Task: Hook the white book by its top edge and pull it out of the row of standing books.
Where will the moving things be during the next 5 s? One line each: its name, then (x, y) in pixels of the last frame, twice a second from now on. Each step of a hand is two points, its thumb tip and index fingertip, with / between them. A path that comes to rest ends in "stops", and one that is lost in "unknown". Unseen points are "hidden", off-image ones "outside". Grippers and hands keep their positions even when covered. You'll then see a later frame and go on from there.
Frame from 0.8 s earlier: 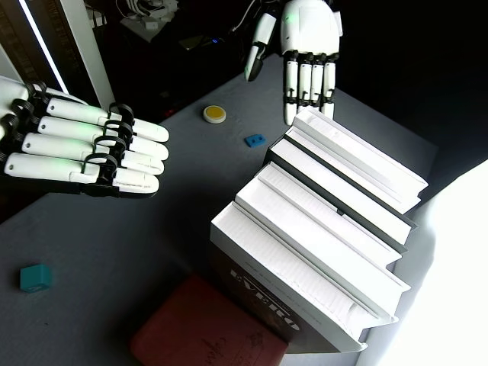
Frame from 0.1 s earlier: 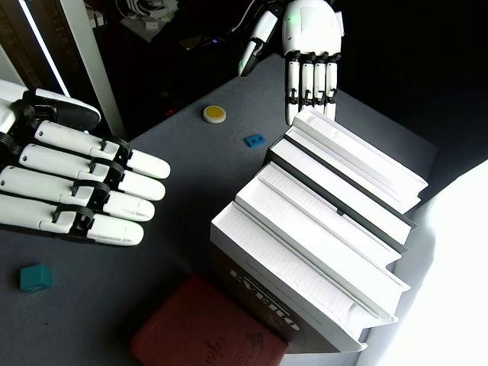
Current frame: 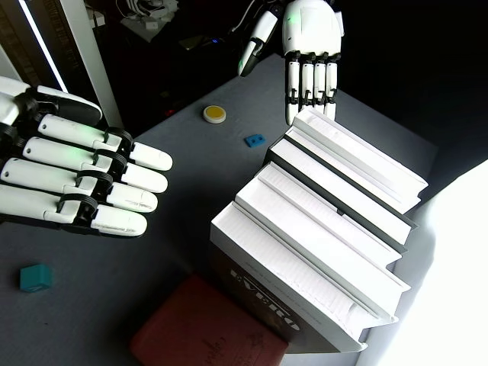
white hardcover book: (300, 258) (300, 258) (300, 258) (300, 258) (300, 258) (299, 256) (291, 245) (279, 230) (259, 211) (240, 200) (228, 200)
left robot hand: (100, 115)/(171, 163) (108, 120)/(176, 168) (115, 127)/(184, 172) (152, 139)/(227, 180) (185, 151)/(264, 190) (193, 160)/(269, 199) (177, 148)/(248, 182) (157, 132)/(224, 162) (130, 113)/(196, 137) (113, 110)/(174, 133) (107, 119)/(162, 144)

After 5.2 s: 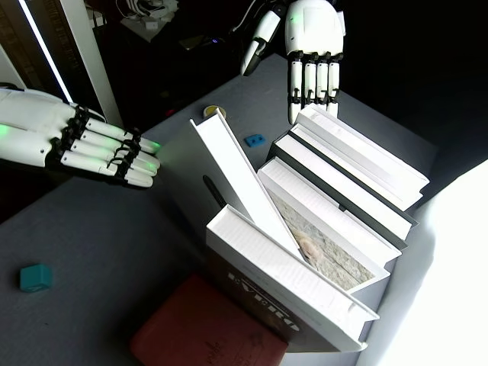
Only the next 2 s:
white hardcover book: (224, 201) (217, 211) (210, 220) (208, 224) (208, 224)
left robot hand: (105, 123)/(159, 148) (101, 147)/(149, 177) (97, 164)/(142, 196) (87, 168)/(136, 204) (69, 143)/(117, 182)

